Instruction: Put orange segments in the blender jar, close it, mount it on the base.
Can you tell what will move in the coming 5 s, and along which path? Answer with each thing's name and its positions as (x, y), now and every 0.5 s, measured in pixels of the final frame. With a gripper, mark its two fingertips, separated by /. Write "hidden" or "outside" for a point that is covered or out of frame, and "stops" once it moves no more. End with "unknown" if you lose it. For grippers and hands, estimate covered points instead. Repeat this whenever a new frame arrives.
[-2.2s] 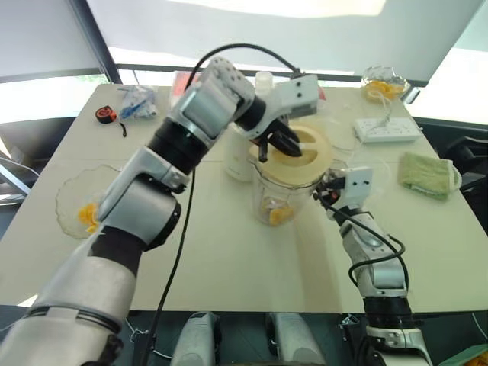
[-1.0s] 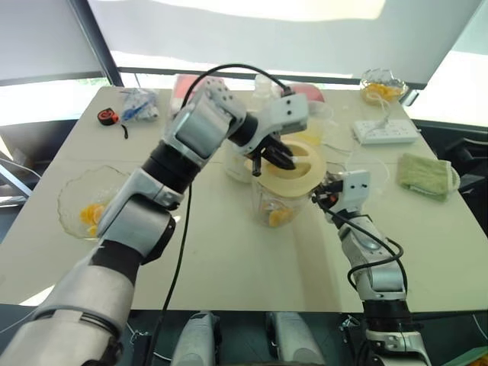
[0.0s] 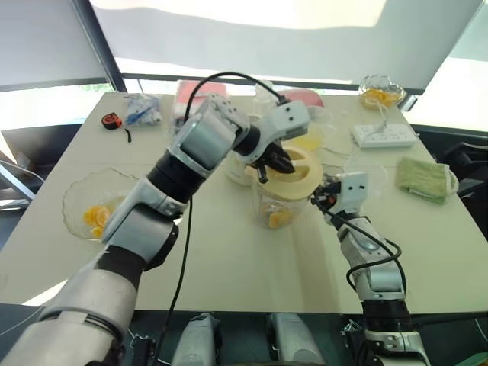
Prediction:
cream blender lid: (286, 172) (286, 171) (288, 167) (296, 166) (294, 168) (293, 169) (288, 167) (283, 171) (283, 174) (276, 177) (277, 178)
left gripper: (294, 172)/(292, 161) (299, 173)/(292, 148) (302, 145)/(288, 112) (249, 119)/(226, 94) (303, 153)/(293, 120) (296, 176)/(296, 146) (290, 170)/(290, 153) (283, 173)/(285, 161) (285, 175)/(286, 162) (277, 179)/(279, 165) (279, 181)/(280, 167)
right gripper: (313, 183)/(320, 178) (313, 182)/(320, 178) (315, 180)/(323, 175) (323, 180)/(330, 175) (320, 181)/(328, 176) (318, 184)/(326, 179) (315, 182)/(323, 176) (312, 182)/(321, 177) stops

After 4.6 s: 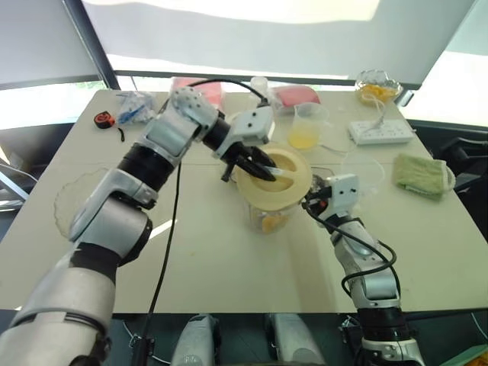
cream blender lid: (274, 178) (278, 178) (281, 181) (275, 186) (276, 191) (286, 188) (288, 189) (282, 185) (290, 161) (333, 80) (321, 5)
clear blender jar with orange segments: (276, 195) (278, 197) (280, 201) (275, 204) (278, 207) (284, 207) (286, 208) (281, 204) (288, 185) (321, 117) (308, 53)
left gripper: (275, 180)/(277, 166) (280, 181)/(281, 168) (284, 184)/(286, 172) (277, 187)/(279, 175) (279, 192)/(279, 179) (291, 189)/(289, 177) (295, 191)/(290, 177) (300, 179)/(291, 152) (290, 132)/(276, 100) (219, 176)/(206, 147) (214, 192)/(199, 165)
right gripper: (306, 182)/(315, 177) (309, 184)/(318, 178) (312, 189)/(321, 184) (307, 190)/(316, 184) (309, 190)/(317, 185) (314, 193)/(323, 188) (316, 194)/(325, 188) (311, 189)/(320, 184) (320, 174)/(329, 169) (356, 115)/(365, 110) (341, 40)/(352, 35)

